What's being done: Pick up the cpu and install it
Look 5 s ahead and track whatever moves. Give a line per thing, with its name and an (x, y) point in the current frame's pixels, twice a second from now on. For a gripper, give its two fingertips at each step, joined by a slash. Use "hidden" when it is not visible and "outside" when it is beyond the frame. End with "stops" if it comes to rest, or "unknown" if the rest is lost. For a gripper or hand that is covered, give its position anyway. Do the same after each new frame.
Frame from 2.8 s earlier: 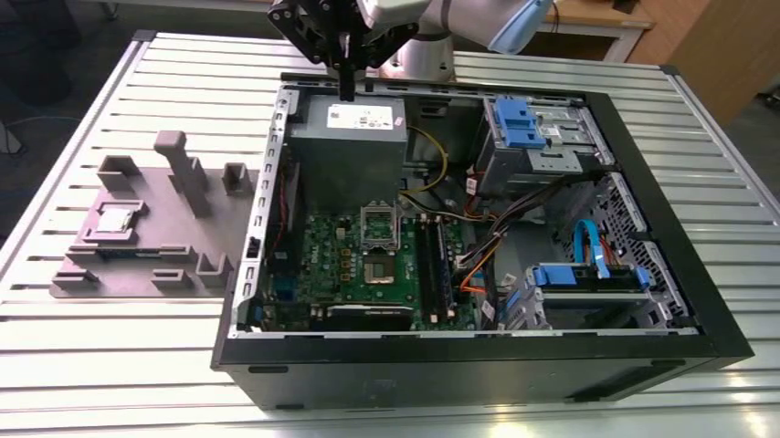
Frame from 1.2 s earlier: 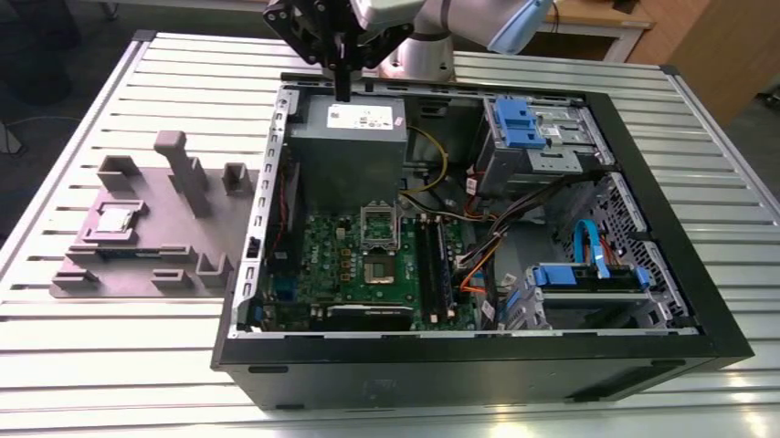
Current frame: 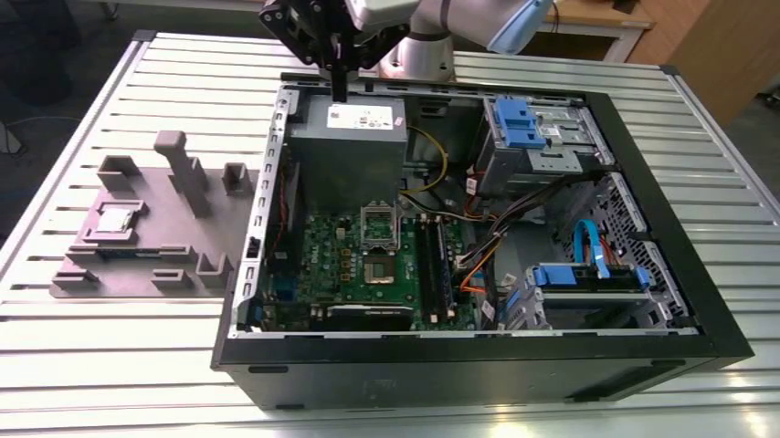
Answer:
gripper: (342, 102)/(341, 102) (341, 102)/(340, 102) (340, 102)/(339, 102) (339, 102)/(338, 102) (337, 103)/(337, 103) (337, 103)/(336, 103) (333, 105)/(333, 105) (329, 106)/(329, 106) stops

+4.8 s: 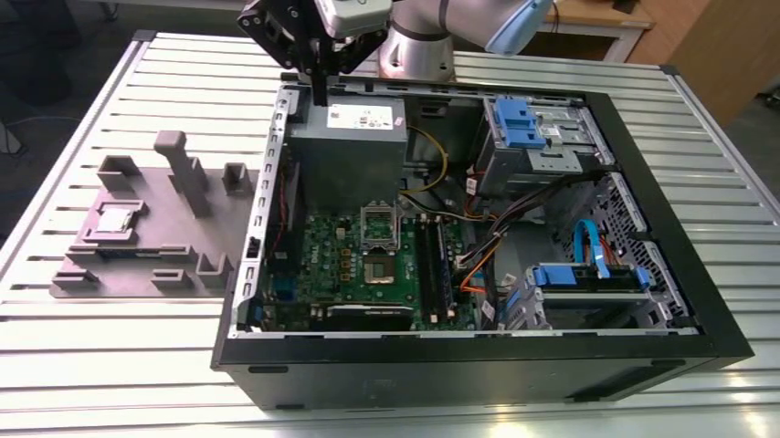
gripper: (324, 106)/(323, 106) (322, 106)/(321, 106) (317, 106)/(317, 106) (314, 106)/(314, 106) (312, 106)/(312, 106) (310, 106)/(310, 106) (309, 106)/(308, 106) stops

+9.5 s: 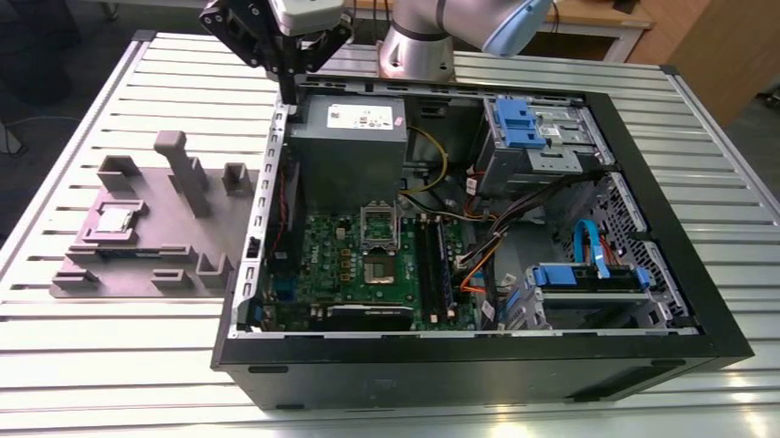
gripper: (293, 106)/(293, 106) (291, 106)/(291, 106) (287, 106)/(286, 106) (285, 106)/(284, 106) (283, 106)/(282, 106) (281, 106)/(280, 106) (278, 106)/(277, 106) stops

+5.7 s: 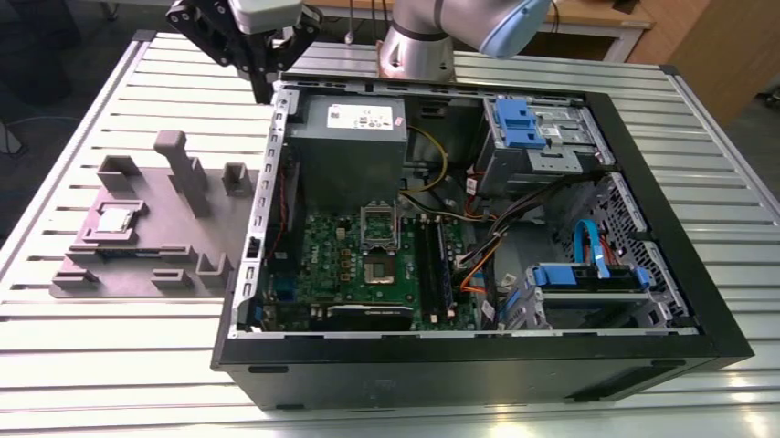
gripper: (268, 106)/(267, 106) (263, 106)/(263, 106) (262, 106)/(262, 106) (254, 106)/(253, 106) (247, 106)/(246, 106) (240, 106)/(240, 106) (238, 106)/(237, 106) (236, 106)/(235, 106) stops

